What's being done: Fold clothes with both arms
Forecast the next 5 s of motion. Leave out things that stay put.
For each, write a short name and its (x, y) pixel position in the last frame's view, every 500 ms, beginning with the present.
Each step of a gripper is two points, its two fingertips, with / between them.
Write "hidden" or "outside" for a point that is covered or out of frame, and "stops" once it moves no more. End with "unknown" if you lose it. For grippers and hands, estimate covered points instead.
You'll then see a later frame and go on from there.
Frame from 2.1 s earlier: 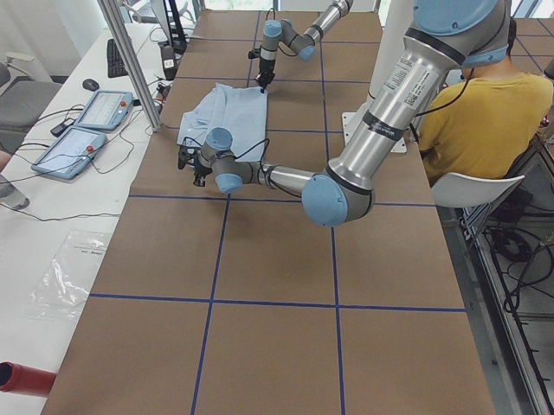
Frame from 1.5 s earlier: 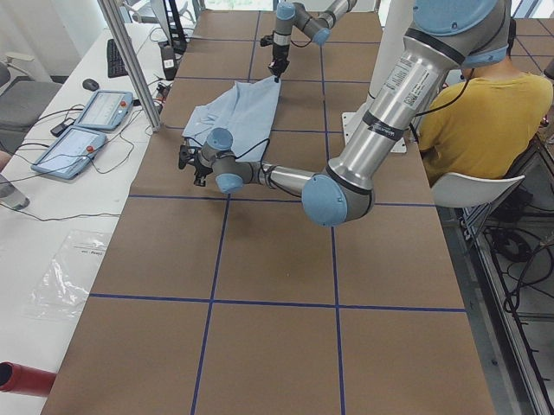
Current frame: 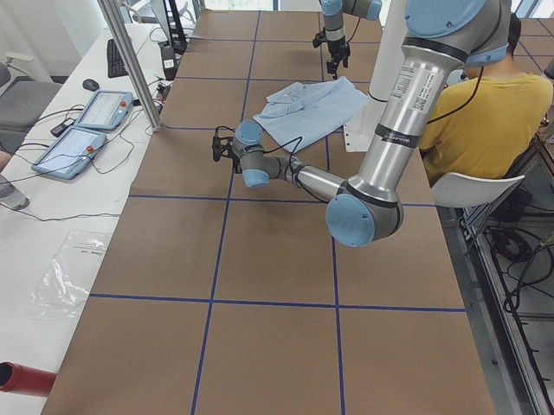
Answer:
robot's left gripper: (234, 168)/(234, 157) (275, 161)/(271, 145) (304, 152)/(298, 138) (310, 149)/(303, 135) (307, 148)/(301, 135) (303, 145)/(297, 132) (299, 149)/(293, 137) (299, 150)/(293, 139) (298, 150)/(294, 141) (296, 149)/(295, 146) (285, 147)/(285, 147)
robot's right gripper: (337, 79)/(345, 70) (286, 73)/(297, 65) (268, 73)/(279, 65) (266, 74)/(277, 66) (266, 75)/(277, 67) (266, 76)/(277, 68) (267, 76)/(277, 69) (267, 77)/(278, 69) (267, 78)/(277, 70) (266, 79)/(276, 72) (264, 82)/(275, 74)

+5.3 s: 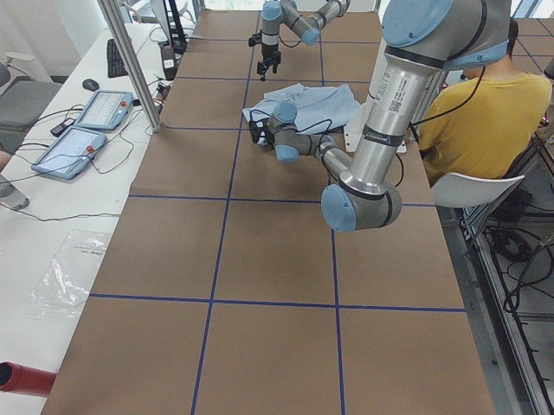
light blue shirt: (303, 111) (288, 116) (273, 120) (266, 123) stops
robot's left gripper: (266, 141)/(266, 141) (221, 135)/(221, 135) (202, 134)/(202, 134) (191, 153)/(190, 143) (195, 157)/(195, 145) (198, 154)/(198, 141) (198, 153)/(199, 141) (199, 152)/(199, 140) (199, 150)/(200, 137) (199, 145)/(200, 133) (199, 143)/(200, 131)
robot's right gripper: (263, 81)/(274, 74) (263, 81)/(274, 74) (264, 82)/(274, 75) (266, 86)/(276, 79) (283, 106)/(290, 97) (295, 112)/(295, 100) (303, 116)/(299, 102) (304, 117)/(299, 103) (299, 102)/(293, 88) (299, 96)/(296, 83) (303, 108)/(309, 98)

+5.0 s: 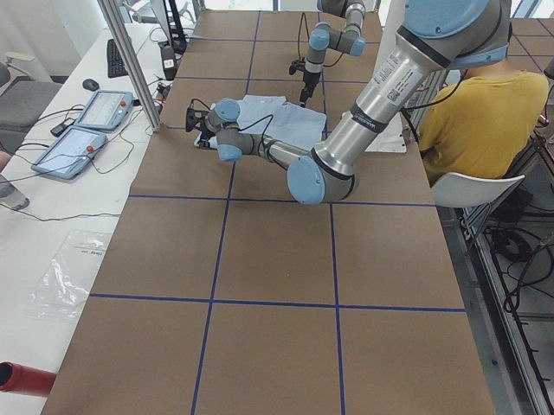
robot's left gripper: (199, 143)/(200, 131) (200, 142)/(201, 130) (200, 142)/(201, 129) (200, 142)/(201, 129) (200, 141)/(201, 128) (201, 141)/(202, 128) (201, 141)/(202, 129) (202, 142)/(203, 129) (220, 138)/(219, 125) (267, 140)/(263, 128) (307, 146)/(302, 135)
robot's right gripper: (303, 107)/(309, 98) (302, 113)/(313, 109) (307, 116)/(320, 114) (310, 117)/(324, 116) (314, 120)/(327, 117) (313, 119)/(325, 117) (314, 119)/(323, 118) (318, 117)/(319, 117) (319, 109)/(320, 109) stops

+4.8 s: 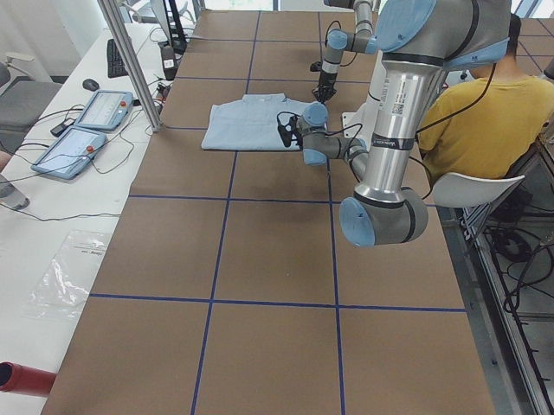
light blue shirt: (265, 124) (265, 124) (265, 124) (265, 124) (265, 124) (265, 124) (262, 123) (258, 122) (251, 121) (244, 120) (239, 120)
robot's left gripper: (296, 144)/(291, 132) (321, 145)/(316, 134) (328, 148)/(323, 138) (328, 151)/(323, 141) (326, 151)/(322, 142) (324, 145)/(324, 145) (325, 136)/(325, 136) (310, 119)/(310, 119) (263, 120)/(263, 120) (235, 120)/(235, 120) (217, 125)/(217, 125)
robot's right gripper: (320, 109)/(320, 109) (320, 109)/(320, 109) (320, 109)/(320, 109) (320, 109)/(320, 109) (320, 109)/(320, 109) (320, 108)/(320, 108) (319, 105)/(320, 105) (305, 91)/(305, 91) (269, 86)/(270, 86) (246, 96)/(246, 96) (230, 98)/(230, 98)

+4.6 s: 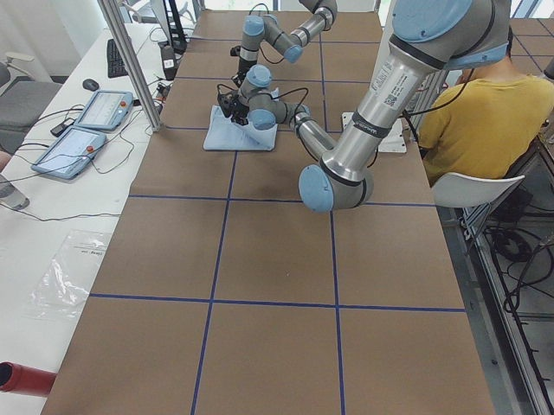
robot's left gripper: (233, 121)/(233, 121) (215, 125)/(215, 125) (208, 132)/(208, 132) (206, 137)/(206, 137) (202, 140)/(201, 139) (196, 146)/(192, 136) (199, 164)/(200, 154) (201, 201)/(205, 190) (206, 241)/(214, 229) (209, 252)/(217, 240) (207, 255)/(216, 243)
robot's right gripper: (243, 96)/(244, 96) (228, 99)/(228, 99) (217, 102)/(217, 102) (213, 104)/(213, 104) (208, 103)/(213, 103) (200, 90)/(214, 86) (210, 73)/(220, 67) (223, 51)/(228, 45) (239, 41)/(240, 35) (246, 29)/(247, 23) (250, 21)/(251, 15)

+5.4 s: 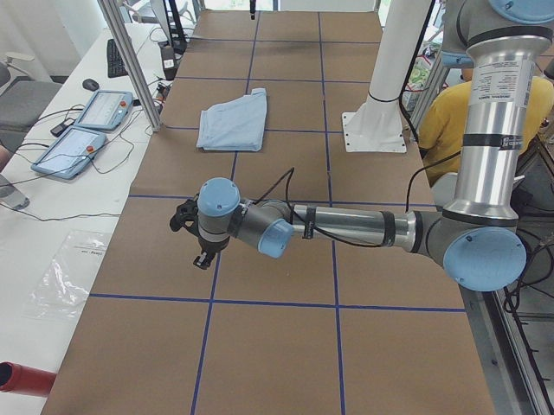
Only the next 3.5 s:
robot's left gripper: (207, 264)/(216, 251) (215, 270)/(225, 253) (219, 282)/(232, 253) (224, 287)/(236, 258) (219, 281)/(233, 252) (213, 276)/(228, 248) stops
robot's right gripper: (253, 20)/(254, 13) (266, 18)/(266, 11) (271, 21)/(270, 14) (271, 16)/(271, 10) (270, 15)/(270, 9) (268, 15)/(268, 8) stops

